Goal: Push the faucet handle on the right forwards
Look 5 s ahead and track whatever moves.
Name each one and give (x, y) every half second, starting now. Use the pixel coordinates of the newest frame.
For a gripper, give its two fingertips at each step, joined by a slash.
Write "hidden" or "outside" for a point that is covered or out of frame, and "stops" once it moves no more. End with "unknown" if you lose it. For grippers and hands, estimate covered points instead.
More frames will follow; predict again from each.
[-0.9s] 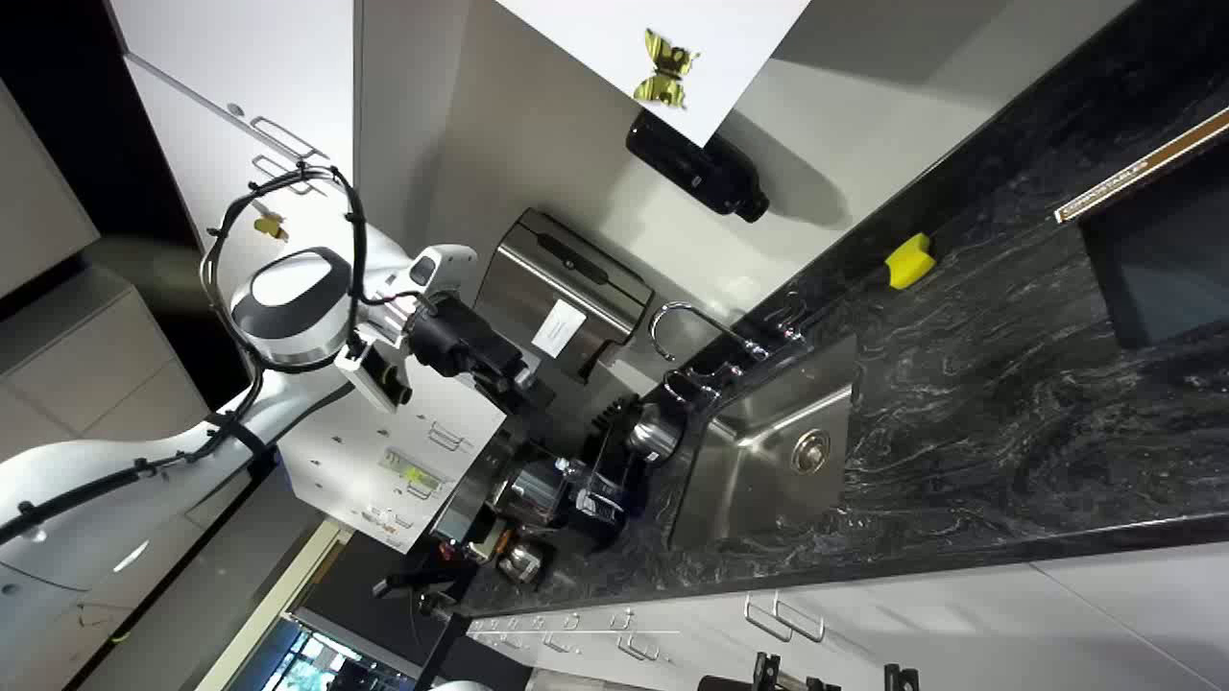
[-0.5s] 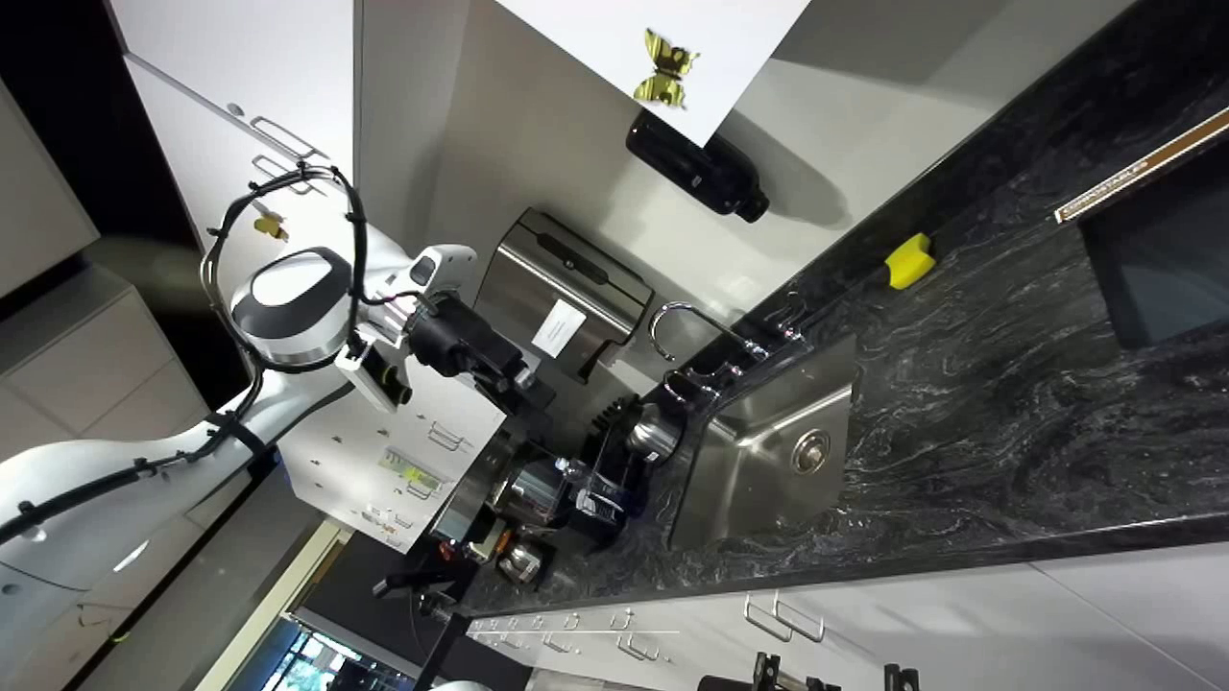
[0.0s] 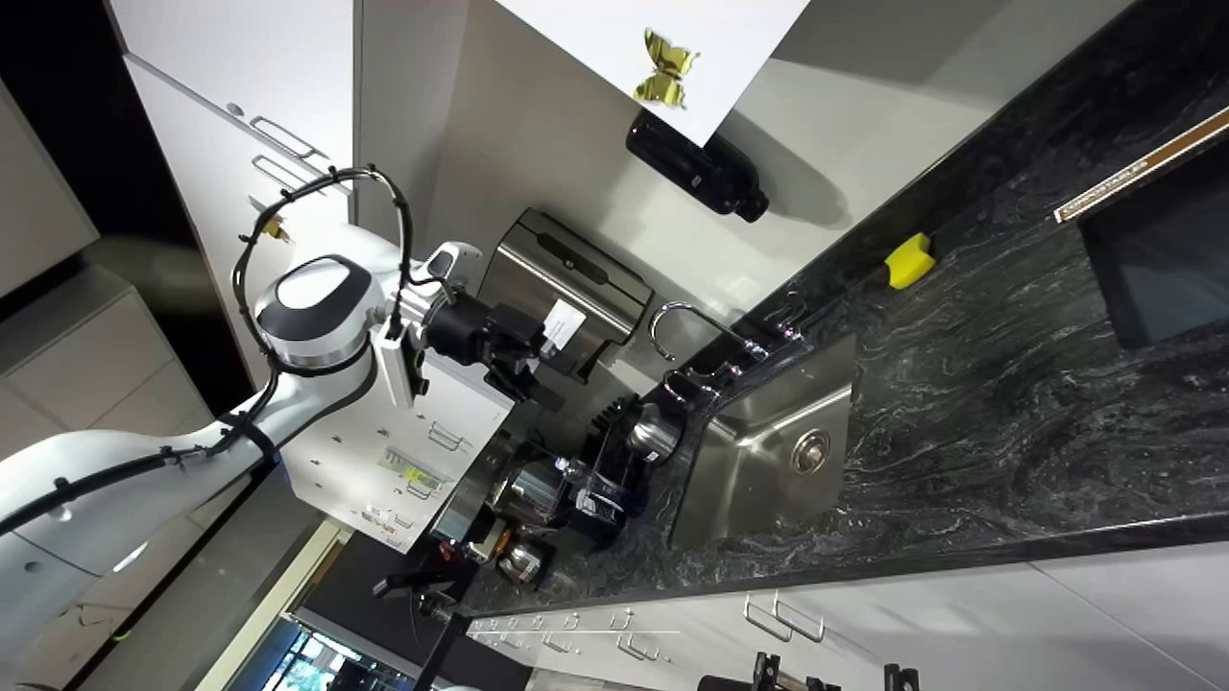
gripper: (574, 367)/(562, 403) (604, 337)/(584, 385) (619, 335)/(596, 385) (625, 315)/(607, 366) (654, 292)/(646, 341) (664, 279)/(662, 324) (703, 273)/(699, 316) (705, 271)/(702, 314) (724, 267)/(727, 308) (749, 276)/(755, 315) (761, 278)/(768, 315)

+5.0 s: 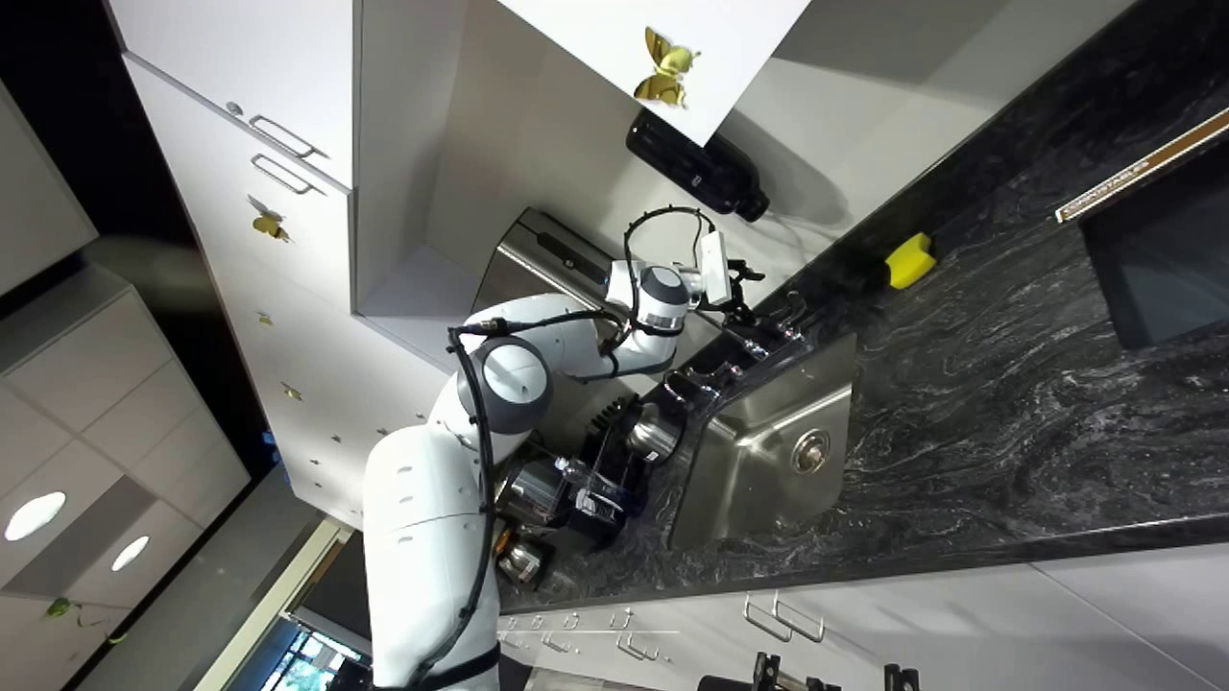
gripper: (761, 278)/(768, 315) (771, 285)/(778, 321) (780, 284)/(786, 321) (792, 287)/(797, 324) (800, 294)/(803, 315) (801, 301)/(802, 308) (800, 305)/(800, 312) (795, 311)/(794, 317) (791, 317)/(790, 324) (789, 316)/(787, 324) (741, 286)/(737, 317)

